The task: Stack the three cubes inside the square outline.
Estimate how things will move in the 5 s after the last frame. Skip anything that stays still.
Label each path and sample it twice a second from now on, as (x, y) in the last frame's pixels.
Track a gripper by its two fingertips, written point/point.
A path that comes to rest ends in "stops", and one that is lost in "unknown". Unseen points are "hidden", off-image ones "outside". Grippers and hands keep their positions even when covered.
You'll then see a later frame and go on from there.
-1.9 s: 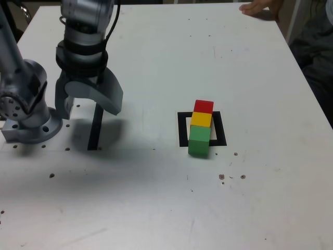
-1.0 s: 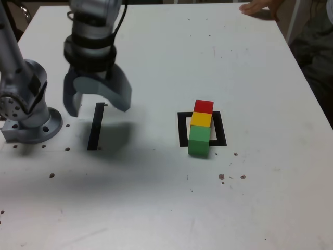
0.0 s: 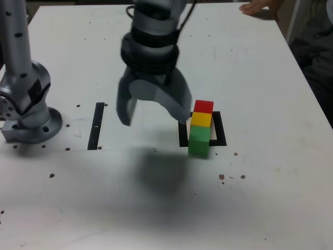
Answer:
red cube: (202, 113) (202, 113) (202, 113) (203, 111) (203, 103) (204, 91) (204, 82) stops
yellow cube: (200, 126) (200, 126) (200, 126) (201, 124) (202, 115) (203, 102) (203, 92) stops
green cube: (199, 140) (199, 140) (199, 140) (200, 138) (201, 128) (202, 114) (203, 103) stops
gripper: (179, 131)/(130, 118) (216, 157)/(164, 140) (236, 175)/(184, 159) (245, 194)/(194, 176) (248, 174)/(201, 159) (247, 153)/(203, 140) (246, 137)/(203, 126) (238, 126)/(193, 114) (222, 95)/(180, 85) (213, 78)/(176, 71) (217, 86)/(186, 79)

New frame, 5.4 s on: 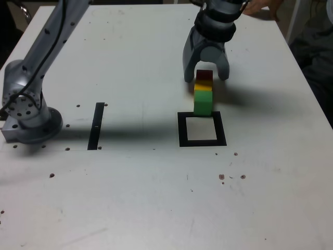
red cube: (204, 82) (202, 82) (200, 79) (198, 69) (201, 91) (201, 105) (201, 116) (202, 124) stops
gripper: (201, 83)/(190, 80) (199, 82)/(190, 80) (198, 81)/(189, 79) (198, 66)/(188, 64) (202, 94)/(191, 91) (199, 106)/(188, 103) (201, 115)/(190, 112) (203, 122)/(192, 119) (228, 129)/(187, 118) (226, 103)/(183, 94) (219, 81)/(181, 74)

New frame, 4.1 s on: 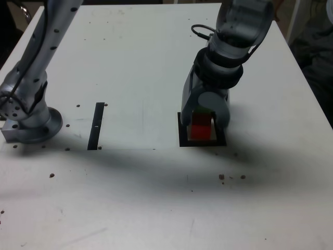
yellow cube: hidden hidden hidden (202, 93) (201, 91) (200, 89) (199, 79) (200, 81) (203, 98) (203, 104) (203, 109)
gripper: (228, 129)/(187, 118) (225, 97)/(182, 88) (218, 82)/(181, 74) (214, 94)/(183, 87) (198, 94)/(188, 92) (198, 94)/(189, 92) (198, 79)/(188, 77) (200, 83)/(189, 81) (203, 100)/(192, 97) (202, 107)/(191, 103) (230, 117)/(189, 104)

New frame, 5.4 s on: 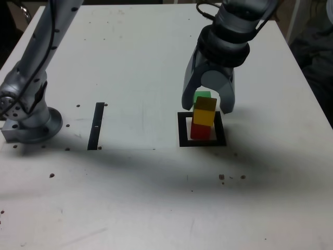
green cube: (202, 104) (202, 104) (202, 104) (202, 104) (202, 104) (201, 97) (199, 78) (200, 69) (205, 80) (206, 86) (207, 92)
gripper: (231, 117)/(188, 103) (221, 97)/(178, 85) (218, 101)/(179, 90) (208, 111)/(185, 104) (198, 108)/(188, 105) (199, 108)/(189, 105) (198, 78)/(188, 75) (203, 76)/(192, 73) (207, 86)/(196, 83) (206, 94)/(195, 91) (238, 104)/(191, 90)

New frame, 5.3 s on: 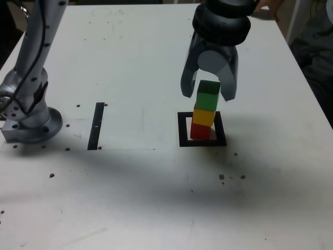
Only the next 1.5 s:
gripper: (238, 105)/(190, 91) (235, 93)/(186, 80) (182, 74)/(133, 62) (132, 95)/(85, 84)

